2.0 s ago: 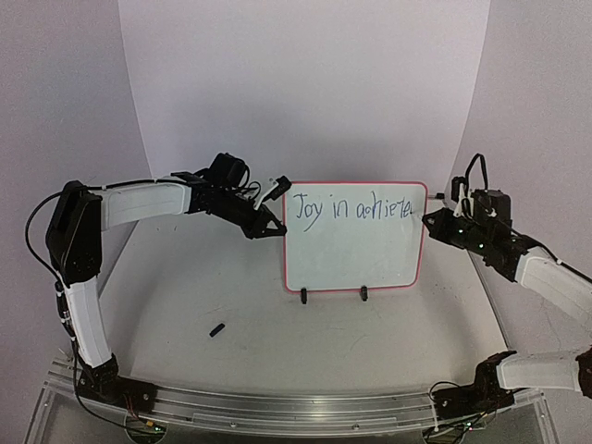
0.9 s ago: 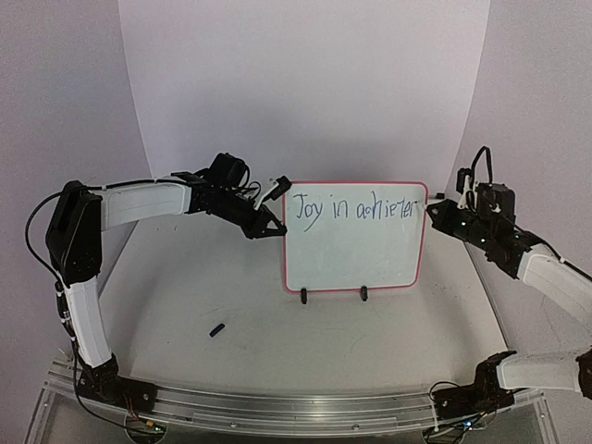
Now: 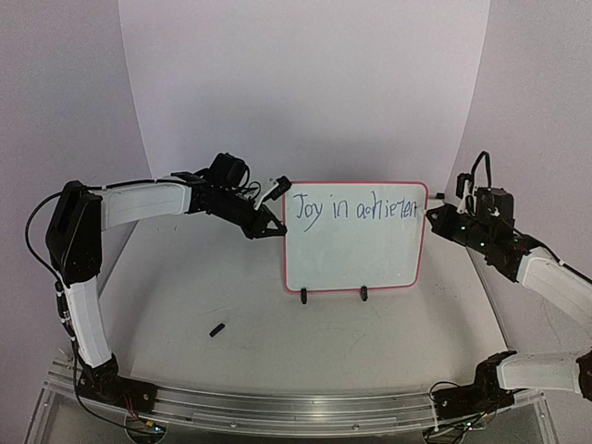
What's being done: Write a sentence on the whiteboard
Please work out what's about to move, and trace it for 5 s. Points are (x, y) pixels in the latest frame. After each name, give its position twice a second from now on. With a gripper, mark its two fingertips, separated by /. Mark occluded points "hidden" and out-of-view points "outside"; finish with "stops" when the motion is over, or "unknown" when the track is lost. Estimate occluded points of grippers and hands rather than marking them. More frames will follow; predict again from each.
white marker pen: (430, 216) (432, 214) (435, 216) (433, 222) (426, 224) (418, 227) (377, 234) (322, 243) (310, 244) stops
right gripper: (426, 216)/(428, 212) (429, 214)/(431, 210) (431, 216)/(433, 213) (430, 222)/(431, 218) (422, 225)/(424, 221) (414, 228)/(416, 224) (373, 235)/(375, 232) (318, 243)/(320, 240) (307, 245)/(308, 241) stops

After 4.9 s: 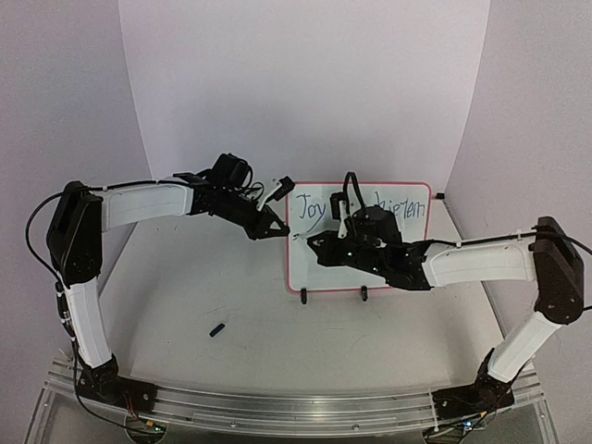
white marker pen: (311, 241) (311, 247) (314, 249) (318, 242) (318, 244) (319, 248) (320, 245) (326, 241) (327, 247) (328, 246) (332, 242)
right gripper: (307, 242)/(309, 239) (307, 248)/(309, 244) (310, 250)/(312, 246) (314, 243)/(316, 240) (314, 245)/(316, 242) (315, 249)/(317, 245) (317, 246)/(318, 242) (322, 242)/(324, 239) (324, 248)/(326, 244) (325, 247)/(327, 243) (329, 243)/(331, 239)

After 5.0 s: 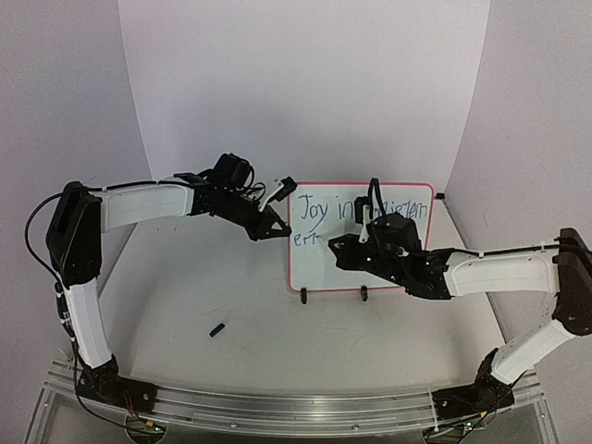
pink-framed whiteboard: (359, 236) (359, 236) (359, 236) (359, 236) (359, 236) (359, 236) (359, 236) (359, 236) (359, 236) (359, 236) (369, 226)
wire easel stand: (333, 270) (333, 270) (333, 270) (333, 270) (333, 270) (333, 270) (333, 270) (333, 270) (333, 270) (333, 270) (332, 249)
white marker pen: (332, 242) (338, 241) (341, 239) (336, 233) (336, 234) (338, 248) (344, 242) (345, 248) (346, 243) (348, 238) (358, 234)
left gripper: (290, 233)/(290, 228) (290, 233)/(290, 228) (290, 233)/(290, 228) (290, 233)/(290, 228) (290, 233)/(290, 228) (290, 233)/(290, 228) (290, 233)/(290, 228) (290, 233)/(290, 228) (290, 233)/(290, 228) (290, 233)/(290, 228) (280, 248)/(275, 240)
right gripper: (328, 243)/(330, 240) (334, 241)/(336, 238) (338, 240)/(339, 236) (333, 233)/(335, 229) (332, 234)/(334, 231) (335, 248)/(337, 244) (340, 242)/(342, 238) (341, 248)/(343, 245) (343, 243)/(345, 240) (344, 238)/(346, 234) (354, 235)/(356, 231)

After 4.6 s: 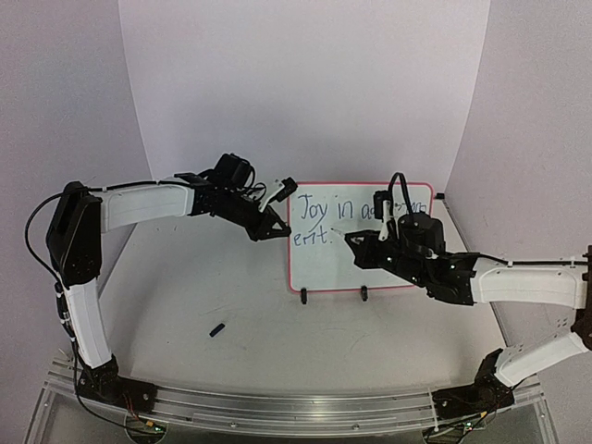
pink-framed whiteboard: (359, 236) (370, 225) (382, 214) (382, 220) stops
wire easel stand: (333, 270) (332, 246) (331, 221) (326, 224) stops
white marker pen: (348, 237) (359, 234) (371, 231) (372, 236) (369, 241) (367, 245) (370, 247) (370, 247) (373, 250) (376, 252) (378, 249)
left gripper: (290, 233)/(290, 228) (278, 251)/(273, 242) (265, 268)/(255, 256) (245, 287)/(237, 274) (227, 317)/(221, 303) (228, 336)/(222, 321) (237, 344)/(231, 327) (236, 336)/(233, 321) (238, 337)/(235, 321) (251, 338)/(241, 323) (267, 333)/(255, 319)
right gripper: (344, 238)/(346, 234) (356, 234)/(358, 231) (367, 231)/(369, 228) (367, 237)/(369, 233) (365, 242)/(367, 238) (363, 245)/(365, 242) (366, 247)/(368, 243) (367, 248)/(369, 244) (369, 250)/(371, 246) (372, 252)/(374, 248) (375, 250)/(376, 246)

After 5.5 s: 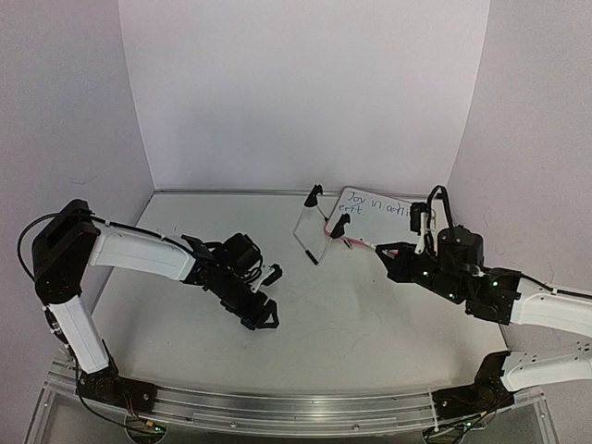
white marker pen: (379, 249) (379, 249) (378, 250) (377, 252) (380, 253) (372, 238) (333, 265) (309, 275) stops
left gripper: (278, 326)/(256, 327) (267, 334)/(251, 328) (260, 335)/(249, 328) (255, 332)/(249, 327) (252, 330)/(249, 327) (268, 278)/(266, 274) (269, 292)/(269, 285) stops
right gripper: (376, 250)/(377, 246) (376, 250)/(377, 246) (375, 251)/(377, 247) (373, 253)/(375, 249) (376, 253)/(378, 250) (369, 240)/(371, 235) (331, 268)/(331, 263) (307, 277)/(307, 272) stops

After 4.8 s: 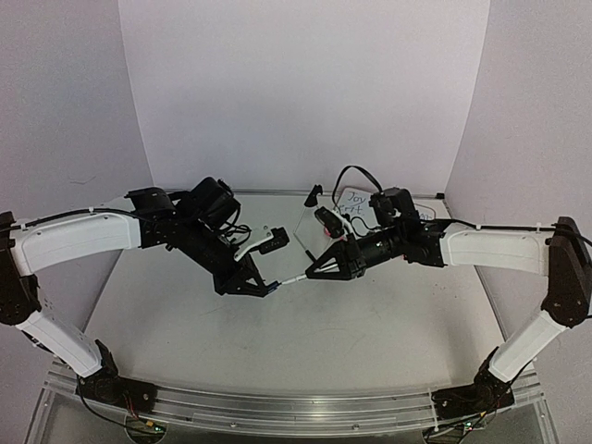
white marker pen: (308, 275) (308, 274) (308, 274) (306, 277) (304, 281) (301, 284) (299, 287) (302, 289) (302, 290) (310, 286) (330, 292)
dark blue marker cap: (271, 287) (269, 290) (268, 292) (268, 293) (268, 294) (269, 296) (273, 298) (279, 300) (281, 301) (289, 294) (311, 302)
left gripper: (267, 293)/(266, 287) (265, 297)/(264, 290) (263, 300)/(263, 292) (264, 300)/(264, 293) (264, 301)/(264, 294) (264, 303)/(264, 296) (269, 304)/(269, 297) (274, 307)/(274, 299) (276, 307)/(276, 300) (264, 304)/(263, 295) (240, 263)/(228, 246)
right gripper: (306, 277)/(306, 272) (306, 276)/(306, 271) (306, 276)/(306, 272) (305, 279)/(304, 275) (303, 283)/(302, 278) (300, 286)/(299, 281) (296, 290)/(295, 285) (297, 294)/(296, 289) (298, 294)/(297, 290) (307, 289)/(306, 285) (320, 290)/(320, 286)

